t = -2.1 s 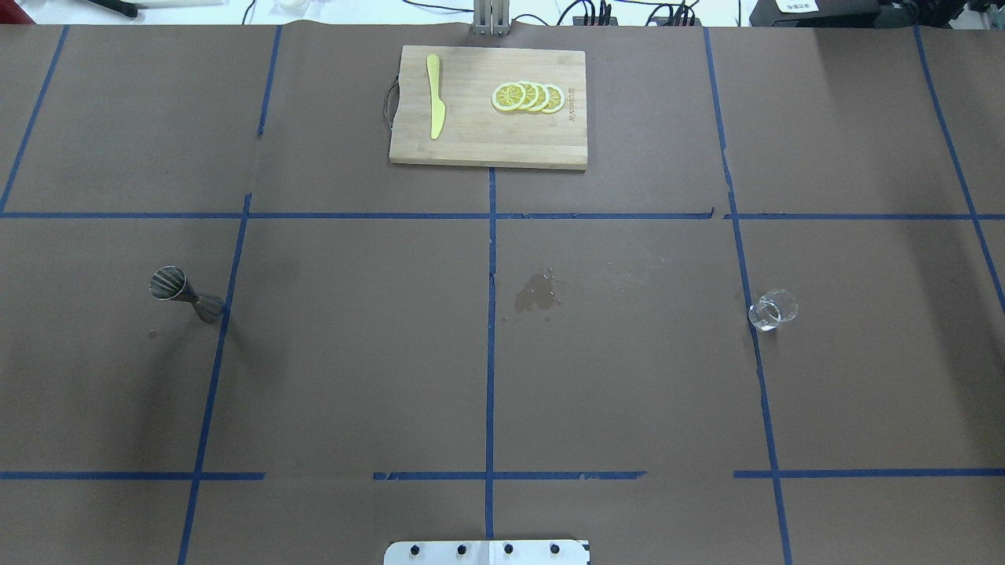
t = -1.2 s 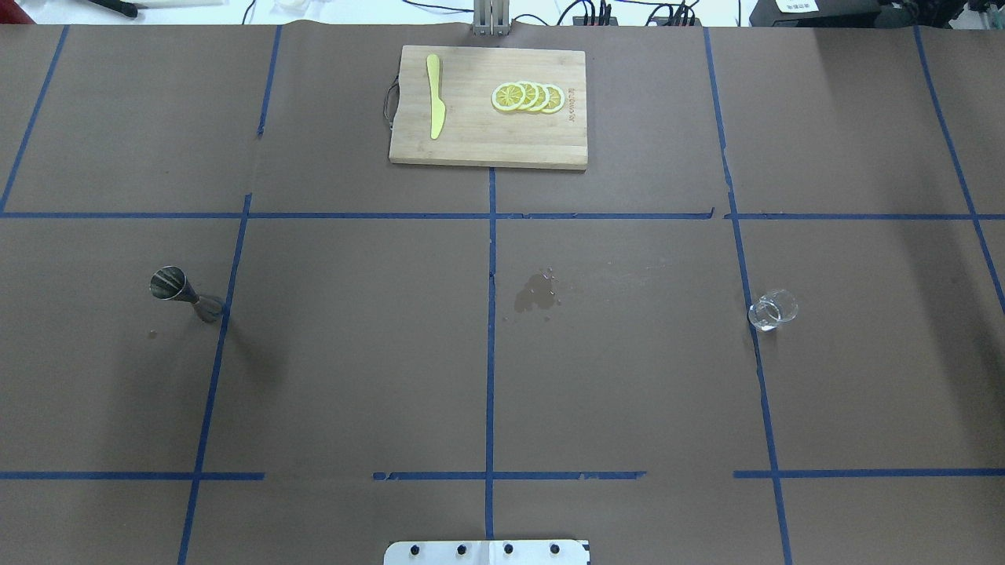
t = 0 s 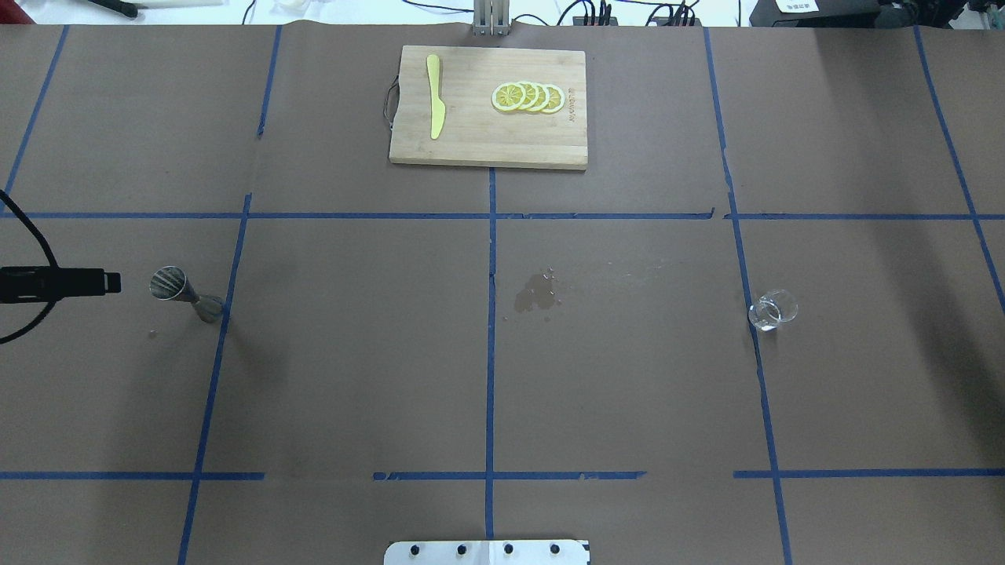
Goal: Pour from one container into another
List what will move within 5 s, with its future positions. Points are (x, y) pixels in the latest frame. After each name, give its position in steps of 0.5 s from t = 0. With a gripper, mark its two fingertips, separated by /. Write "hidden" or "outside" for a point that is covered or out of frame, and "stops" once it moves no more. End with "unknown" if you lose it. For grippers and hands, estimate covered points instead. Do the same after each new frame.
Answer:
robot's left gripper: (48, 285)/(116, 283) (89, 322)/(158, 316) (113, 351)/(183, 340) (161, 325)/(227, 311) (148, 302)/(214, 288) (152, 308)/(218, 296) (172, 309)/(233, 298) (169, 308)/(227, 298) (169, 304)/(222, 294) (163, 293)/(214, 282) (171, 288)/(206, 281)
robot's right gripper: outside outside outside (995, 174)/outside (955, 213)/outside (937, 225)/(1003, 227) (930, 239)/(996, 240) (898, 254)/(964, 254) (884, 263)/(949, 260) stops

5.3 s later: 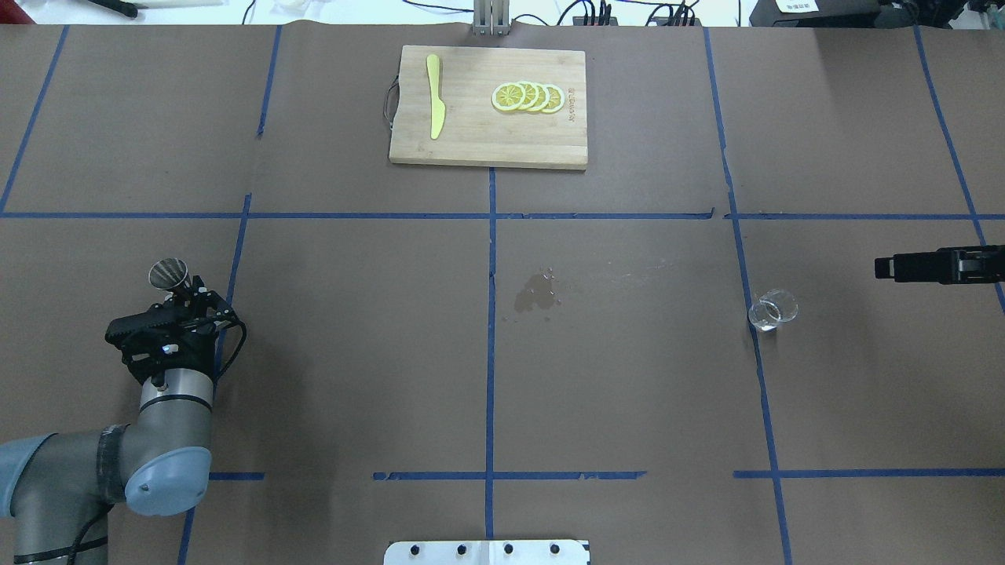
steel jigger: (185, 287) (192, 256) (213, 224) (230, 225) (247, 226) (259, 226) stops
robot's left gripper: (182, 283)/(196, 280) (196, 242)/(211, 239) (229, 221)/(245, 218) (253, 217)/(269, 216) (265, 225)/(280, 225) (267, 226)/(282, 226) stops
robot's right gripper: (879, 267)/(944, 264) (875, 267)/(941, 263) (842, 296)/(909, 290) (805, 314)/(872, 308) (783, 312)/(846, 306) (755, 312)/(816, 305) (744, 315)/(804, 308) (747, 317)/(806, 310) (738, 312)/(797, 305) (735, 303)/(794, 296) (738, 301)/(794, 295)

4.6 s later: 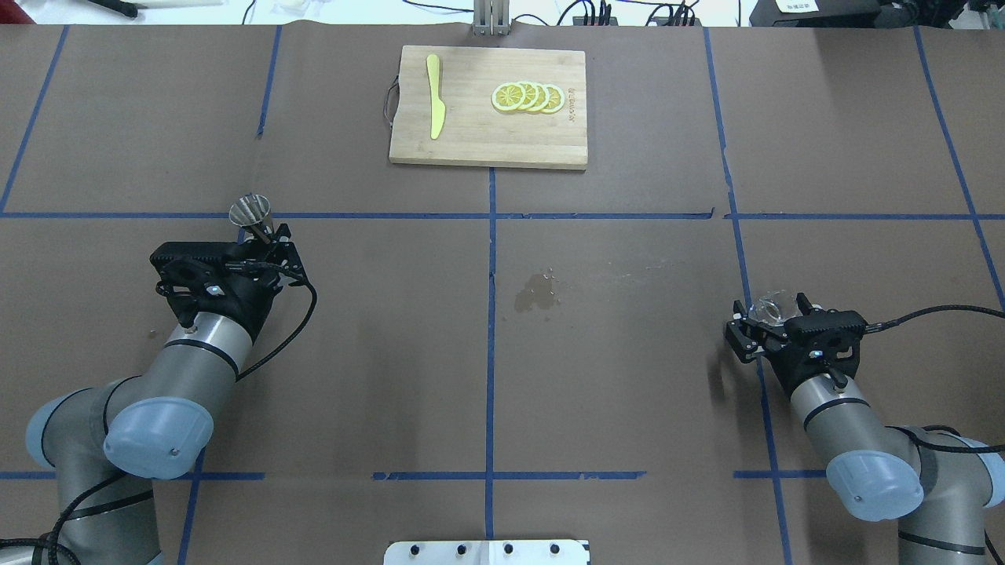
steel jigger: (264, 228) (265, 228) (265, 229) (265, 229) (274, 229) (328, 228) (398, 240) (452, 254) (485, 262) (495, 264) (496, 266)
small clear glass cup: (773, 311) (773, 311) (773, 311) (773, 308) (770, 298) (766, 261) (745, 233) (684, 220) (636, 222) (609, 245) (589, 265)
robot's left gripper: (271, 229)/(285, 229) (272, 229)/(286, 229) (272, 229)/(286, 229) (273, 229)/(287, 230) (277, 228)/(292, 228) (325, 224)/(340, 225) (398, 240)/(412, 243) (463, 260)/(476, 267) (494, 269)/(506, 278) stops
robot's right gripper: (736, 302)/(795, 296) (738, 301)/(793, 295) (740, 300)/(787, 295) (745, 299)/(781, 295) (747, 286)/(778, 282) (744, 256)/(776, 246) (718, 230)/(750, 216) (647, 219)/(678, 200) (596, 221)/(625, 196) (590, 242)/(615, 212) (570, 266)/(591, 233)

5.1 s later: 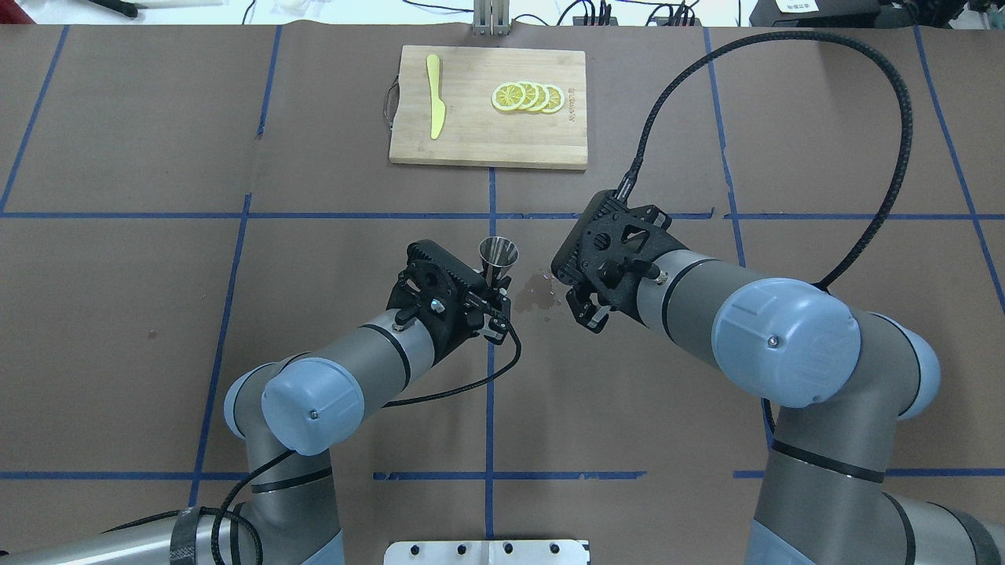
steel jigger: (496, 267) (508, 274) stops
small clear glass cup: (584, 267) (563, 260) (551, 253) (546, 241) (539, 236) (539, 229) (540, 223) (543, 216) (542, 209) (540, 203) (538, 200)
robot's left gripper: (497, 276)/(509, 285) (508, 284)/(520, 292) (515, 286)/(526, 295) stops
robot's right gripper: (567, 267)/(587, 232) (561, 263)/(579, 226) (555, 251)/(572, 213) (560, 240)/(575, 203) (549, 234)/(561, 195) (552, 224)/(561, 185) (548, 228)/(555, 189) (546, 231)/(550, 191) (551, 219)/(550, 180) (545, 214)/(542, 174) (545, 203)/(540, 163)

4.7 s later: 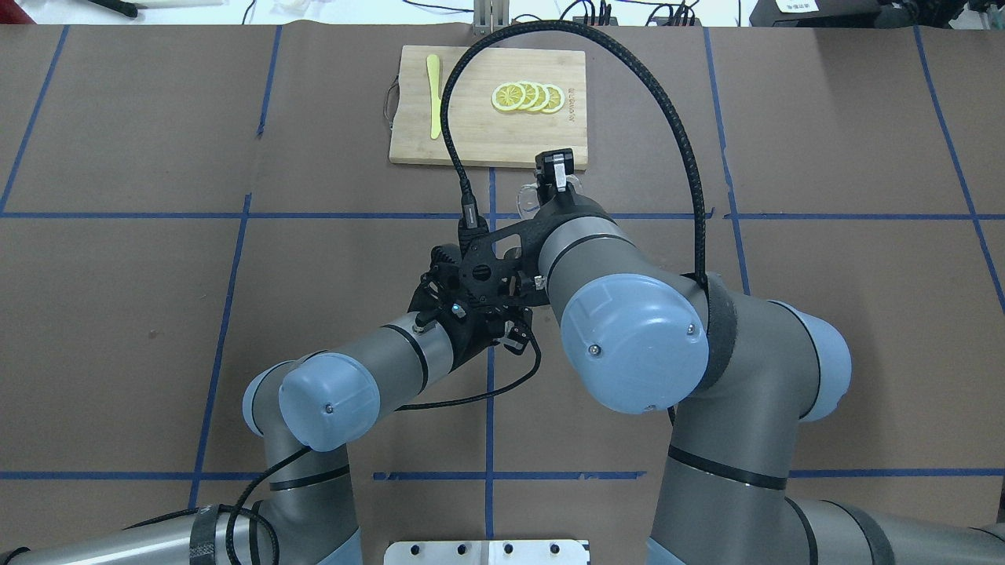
steel jigger: (513, 276) (513, 276) (513, 276) (513, 276) (513, 276) (513, 276) (513, 274) (515, 268) (490, 241) (421, 227) (330, 222)
small clear glass cup: (539, 201) (537, 200) (536, 198) (534, 198) (533, 196) (532, 191) (540, 183) (562, 175) (609, 170) (684, 191) (757, 213)
robot's left gripper: (518, 285)/(529, 294) (518, 285)/(529, 294) (517, 286)/(528, 295) (517, 286)/(528, 295) (517, 285)/(529, 294) (518, 284)/(529, 293) (518, 283)/(529, 291) (515, 273)/(526, 282) (498, 247)/(510, 256) (431, 224)/(443, 231) (328, 231)/(340, 237)
robot's right gripper: (544, 209)/(540, 169) (545, 199)/(539, 159) (540, 202)/(532, 163) (534, 209)/(525, 170) (530, 208)/(524, 168) (526, 203)/(527, 162) (537, 193)/(547, 152) (552, 183)/(575, 147) (587, 171)/(619, 144) (654, 191)/(690, 174) (728, 222)/(766, 216)

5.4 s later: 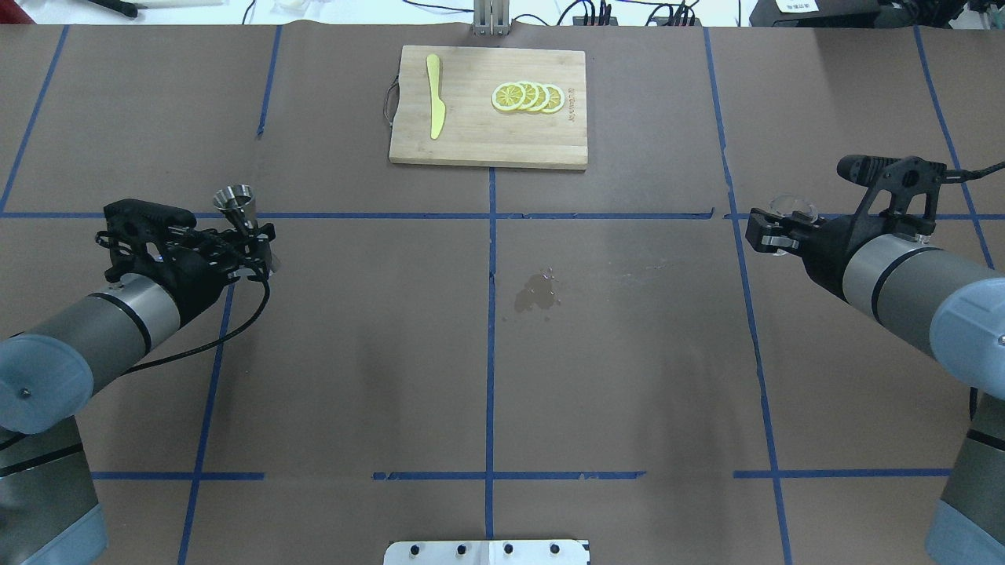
steel jigger: (250, 221) (183, 211) (139, 229) (129, 261) (141, 275) (160, 286) (171, 291) (174, 293) (182, 297) stops
small clear glass cup: (790, 217) (813, 219) (815, 238) (803, 256) (804, 261) (802, 270) stops
robot's left gripper: (259, 227)/(273, 230) (186, 205)/(200, 205) (131, 220)/(145, 218) (137, 256)/(152, 254) (150, 267)/(165, 266) (165, 273)/(179, 272) (173, 277)/(187, 276) (174, 280)/(190, 279) (178, 287)/(196, 286) (179, 291)/(202, 290) (164, 297)/(219, 296)
robot's right gripper: (753, 214)/(789, 217) (783, 212)/(816, 215) (782, 227)/(816, 229) (776, 244)/(808, 246) (775, 254)/(807, 256) (775, 260)/(807, 262) stops

